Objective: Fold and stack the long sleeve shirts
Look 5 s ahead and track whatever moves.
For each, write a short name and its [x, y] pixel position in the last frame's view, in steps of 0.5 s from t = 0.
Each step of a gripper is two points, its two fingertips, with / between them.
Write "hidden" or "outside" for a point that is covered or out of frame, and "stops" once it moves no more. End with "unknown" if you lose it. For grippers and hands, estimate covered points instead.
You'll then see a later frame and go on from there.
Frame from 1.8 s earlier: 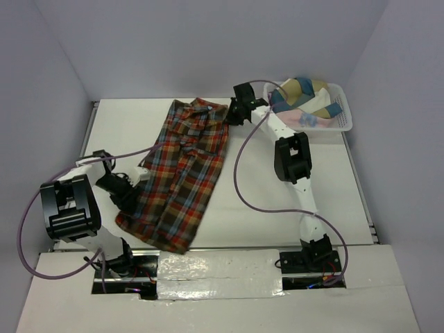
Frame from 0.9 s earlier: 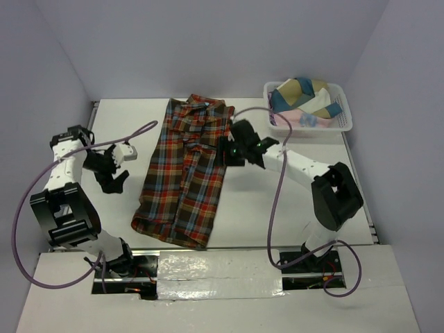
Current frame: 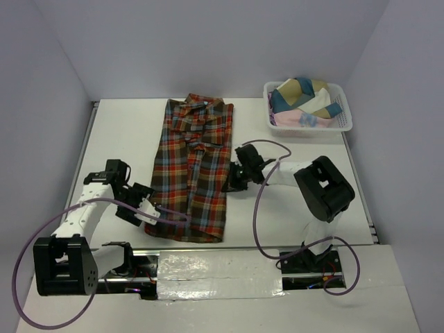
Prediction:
red plaid long sleeve shirt: [192, 171] [205, 170] [205, 170] [204, 175] [204, 176] [202, 160] [202, 151] [202, 147] stops
robot's left gripper: [147, 196]/[137, 215] [177, 207]/[164, 222] [186, 223]/[179, 230] [179, 234]/[179, 234] [178, 238]/[176, 240] [184, 208]/[184, 208] [178, 163]/[178, 163] [174, 147]/[174, 147] [173, 143]/[176, 146] [164, 138]/[172, 143] [166, 125]/[178, 136]
robot's right gripper: [223, 190]/[223, 190] [240, 191]/[248, 192] [242, 218]/[251, 219] [235, 234]/[244, 234] [242, 240]/[243, 240] [233, 212]/[233, 212] [230, 158]/[230, 158] [232, 150]/[232, 150] [229, 145]/[236, 146] [239, 139]/[246, 139] [225, 161]/[226, 161]

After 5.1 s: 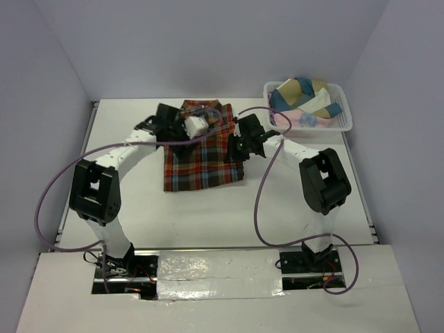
red plaid long sleeve shirt: [202, 146] [202, 146] [202, 146] [202, 146] [202, 146] [202, 147] [205, 152] [209, 169] [211, 184] [214, 179] [215, 173]
robot's left gripper: [181, 141]/[190, 154] [179, 164]/[186, 177] [177, 155]/[179, 174] [168, 178]/[164, 198] [170, 181]/[168, 193] [171, 185]/[170, 190] [170, 190]/[170, 190] [161, 209]/[161, 209] [170, 183]/[170, 183] [177, 157]/[177, 157] [179, 152]/[179, 152]
robot's right gripper: [225, 162]/[225, 162] [235, 175]/[235, 175] [237, 174]/[247, 176] [231, 181]/[242, 185] [231, 185]/[242, 191] [232, 179]/[240, 186] [239, 187]/[239, 187] [240, 222]/[240, 222] [249, 196]/[249, 196] [249, 165]/[249, 165] [246, 152]/[248, 153]

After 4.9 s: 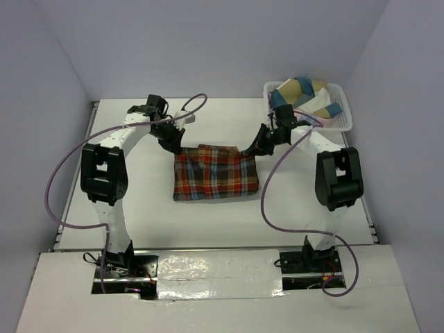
red plaid long sleeve shirt: [215, 173] [213, 171] [213, 171] [213, 167] [212, 163] [210, 162] [197, 149] [174, 127] [168, 117] stops
robot's left gripper: [179, 152]/[179, 152] [167, 142]/[177, 147] [187, 136]/[196, 142] [198, 162]/[206, 167] [195, 147]/[205, 153] [208, 167]/[218, 175] [185, 145]/[196, 151] [170, 120]/[179, 130] [169, 109]/[174, 122] [166, 99]/[173, 117] [152, 81]/[169, 96]
robot's right gripper: [247, 153]/[247, 154] [249, 139]/[256, 143] [223, 149]/[229, 151] [227, 159]/[231, 162] [235, 145]/[242, 148] [258, 151]/[267, 155] [267, 153]/[276, 158] [269, 152]/[280, 156] [270, 150]/[281, 153] [269, 150]/[281, 153] [273, 148]/[286, 152]

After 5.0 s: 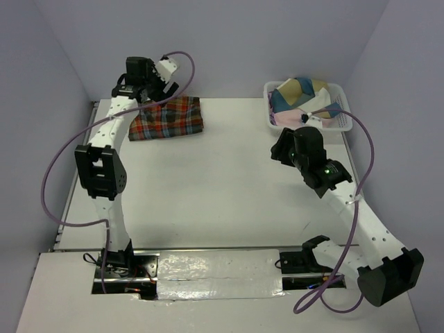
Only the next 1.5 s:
robot's left gripper: [152, 81]/[169, 96] [106, 173]/[127, 173] [101, 197]/[123, 199] [100, 195]/[121, 198]
robot's right gripper: [273, 148]/[286, 152] [271, 193]/[283, 197] stops

